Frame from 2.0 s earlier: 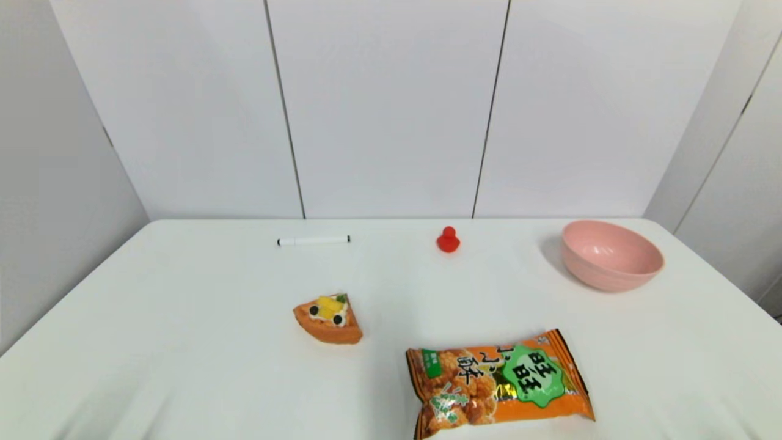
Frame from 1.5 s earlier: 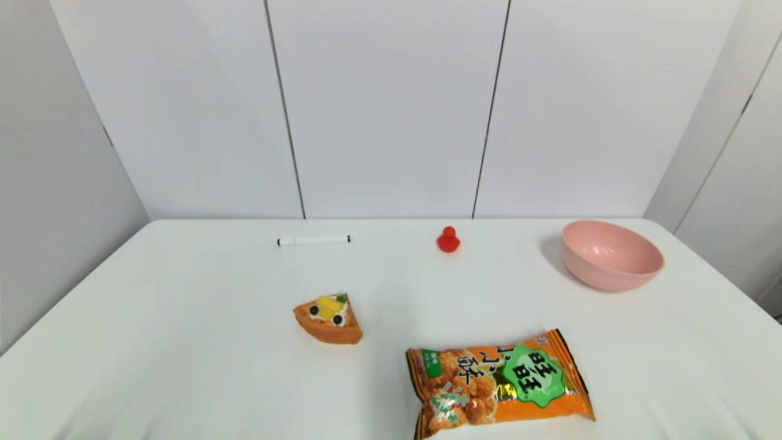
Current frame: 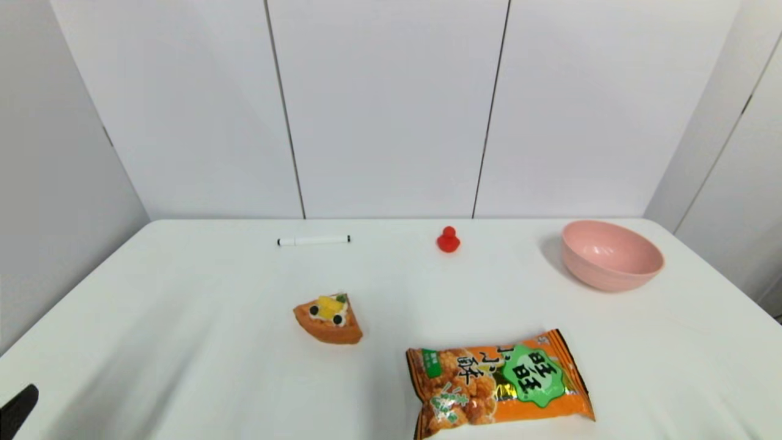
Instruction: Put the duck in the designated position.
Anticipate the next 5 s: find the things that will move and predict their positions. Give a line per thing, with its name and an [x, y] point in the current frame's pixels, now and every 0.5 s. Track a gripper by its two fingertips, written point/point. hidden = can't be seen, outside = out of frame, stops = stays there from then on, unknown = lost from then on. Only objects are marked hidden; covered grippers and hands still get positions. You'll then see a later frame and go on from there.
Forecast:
robot's left gripper: outside/[37, 391] [16, 246]/[101, 272] [144, 154]/[216, 177] [294, 112]/[356, 132] [399, 126]/[454, 145] [437, 178]/[484, 199] [447, 207]/[491, 229] [439, 226]/[481, 249] [430, 225]/[472, 243] [427, 225]/[470, 243] [438, 233]/[459, 243]

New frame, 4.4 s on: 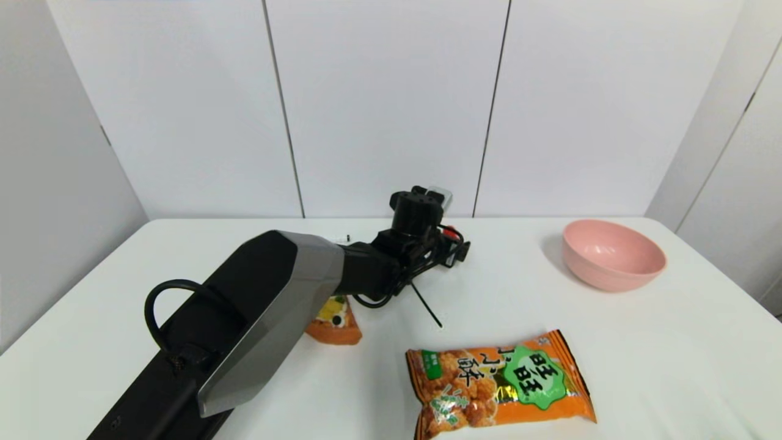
small red duck: [448, 240] [448, 238] [447, 236] [448, 200] [393, 144] [337, 143] [305, 150] [312, 166] [316, 190] [317, 206] [318, 214]
robot's left gripper: [428, 225]/[470, 243] [436, 232]/[461, 243] [442, 234]/[458, 241] [446, 201]/[463, 207] [389, 148]/[407, 152] [309, 140]/[327, 145] [300, 152]/[316, 157] [305, 164]/[318, 167] [313, 190]/[324, 193] [314, 211]/[325, 215] [315, 214]/[326, 217]

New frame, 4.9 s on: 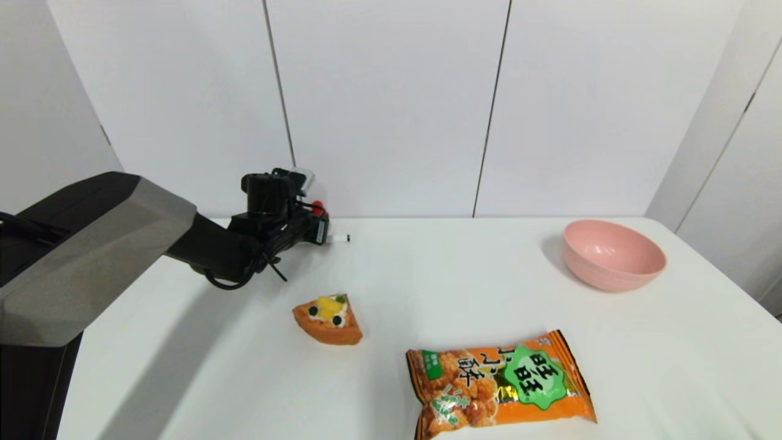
small red duck: [318, 213] [320, 224] [302, 221] stops
robot's left gripper: [315, 214]/[326, 217] [313, 211]/[328, 215] [303, 200]/[335, 209] [273, 144]/[318, 155] [159, 63]/[232, 76] outside/[67, 121] outside/[69, 337] outside outside stops

